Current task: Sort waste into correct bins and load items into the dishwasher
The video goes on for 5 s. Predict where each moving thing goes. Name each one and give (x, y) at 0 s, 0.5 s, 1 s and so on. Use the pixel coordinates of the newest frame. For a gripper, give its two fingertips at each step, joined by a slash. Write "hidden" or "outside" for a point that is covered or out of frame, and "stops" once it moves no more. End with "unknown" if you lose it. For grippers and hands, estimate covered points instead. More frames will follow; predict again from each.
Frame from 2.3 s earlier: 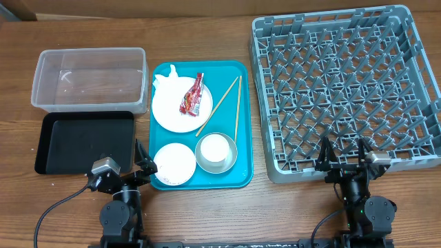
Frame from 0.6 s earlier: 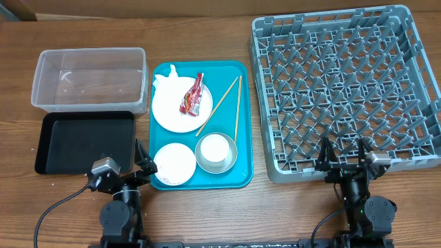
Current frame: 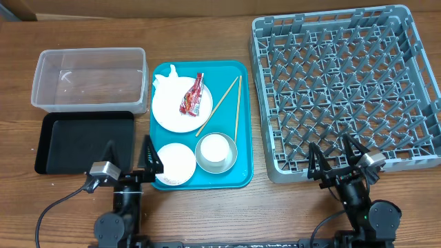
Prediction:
white cup: (215, 149) (215, 149) (215, 149) (215, 149) (215, 149) (215, 149) (213, 139) (214, 125) (214, 116) (214, 116) (240, 111)
robot's left gripper: (113, 139)/(146, 136) (116, 121)/(156, 123) (140, 125)/(176, 117) (169, 130)/(206, 134) (188, 129)/(214, 135) (203, 143)/(204, 143) (199, 135)/(199, 135) (197, 119)/(197, 119) (198, 118)/(198, 118) (201, 115)/(201, 115) (203, 115)/(203, 114)
robot's right gripper: (312, 143)/(344, 133) (330, 138)/(366, 130) (316, 113)/(348, 120) (311, 116)/(340, 126) (311, 116)/(340, 125) (310, 116)/(340, 125) (310, 115)/(340, 124) (253, 117)/(271, 104) (217, 129)/(223, 110) (216, 134)/(219, 113) (215, 131)/(218, 116)

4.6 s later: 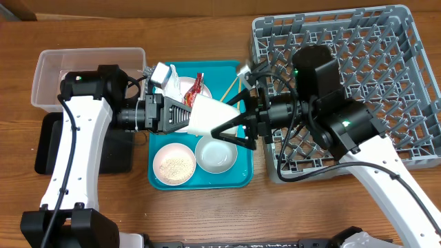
white cup: (214, 116) (246, 110) (288, 123) (299, 145) (294, 155) stops
red wrapper: (192, 96) (192, 96) (192, 96) (192, 96) (192, 96) (192, 96) (192, 96) (192, 96) (188, 81) (116, 89) (103, 99)
robot's left gripper: (202, 115)/(202, 114) (203, 117)/(203, 114) (198, 122)/(205, 120) (195, 122)/(205, 119) (194, 123)/(205, 120) (183, 108)/(212, 110) (184, 94)/(205, 97) (196, 98)/(196, 98) (192, 78)/(192, 78) (111, 77)/(124, 70) (166, 74)/(190, 75)
robot's right gripper: (213, 135)/(216, 115) (220, 127)/(223, 113) (294, 133)/(316, 141) (287, 146)/(310, 152) (277, 141)/(310, 152) (288, 92)/(324, 102) (285, 110)/(323, 120) (279, 114)/(316, 124) stops

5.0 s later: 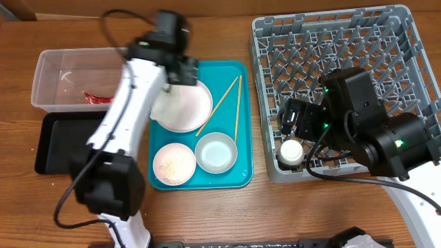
crumpled white napkin: (165, 93) hidden (165, 97) (140, 92) (125, 90) stops
robot's left gripper: (166, 74)/(190, 75) (165, 104)/(173, 105) (172, 74)/(173, 74) (115, 96)/(123, 93) (101, 59)/(126, 49) (121, 66)/(137, 63) (82, 109)/(134, 106) (91, 106)/(141, 102) (125, 107)/(161, 106) (179, 163)/(198, 166) (180, 170)/(201, 175)

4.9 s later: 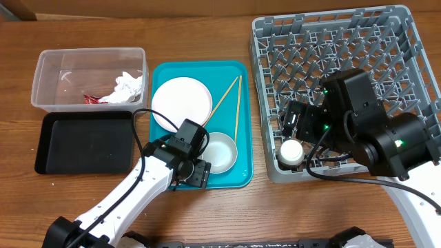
pink bowl: hidden hidden hidden (162, 161) (140, 143) (119, 127) (106, 122) (102, 123) (107, 130) (148, 157) (170, 158)
white rice: hidden hidden hidden hidden hidden hidden (108, 149) (100, 150) stops
robot's left gripper: (179, 171)/(203, 177) (185, 177)/(191, 179) (179, 174)/(194, 178) (185, 175)/(185, 175) (180, 142)/(180, 142) (128, 120)/(128, 120) (99, 117)/(99, 117) (98, 115)/(98, 115) (114, 122)/(114, 122) (174, 154)/(174, 154) (184, 157)/(189, 157)

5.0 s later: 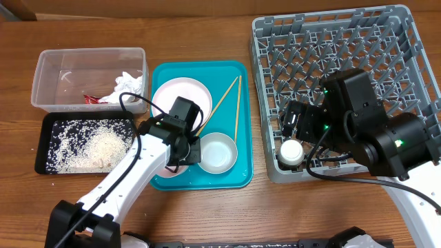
robot's left gripper: (184, 157)/(189, 157) (167, 138)/(205, 135) (157, 106)/(199, 106) (107, 102)/(155, 110) (121, 137)/(164, 146) (132, 143)/(170, 150) stops
robot's right gripper: (281, 119)/(319, 129) (281, 119)/(319, 129) (281, 119)/(319, 129) (281, 119)/(319, 129) (281, 119)/(319, 129) (281, 119)/(319, 129) (281, 119)/(319, 129) (276, 116)/(304, 124) (228, 131)/(250, 130) (223, 104)/(248, 100) (223, 99)/(244, 98)

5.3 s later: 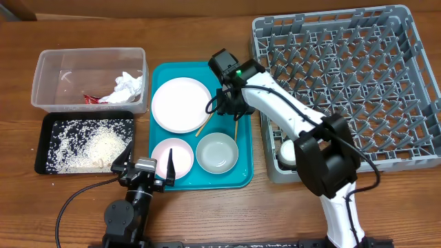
wooden chopstick: (238, 110) (235, 110) (246, 106) (261, 101) (276, 96) (276, 92) stops
wooden chopstick: (217, 107) (214, 107) (214, 107) (214, 107) (214, 107) (214, 107) (214, 107) (214, 107) (214, 107) (225, 107) (232, 110)
grey bowl: (217, 153) (217, 153) (217, 153) (217, 153) (217, 153) (217, 153) (217, 153) (217, 153) (217, 153) (221, 158) (233, 165)
robot's right gripper: (225, 110)/(241, 110) (236, 118)/(237, 118) (244, 87)/(244, 87) (276, 80)/(276, 80) (252, 85)/(271, 81) (215, 87)/(232, 88) (219, 90)/(233, 92) (226, 97)/(238, 99) (219, 94)/(232, 95) (227, 98)/(231, 99) (232, 95)/(232, 95)

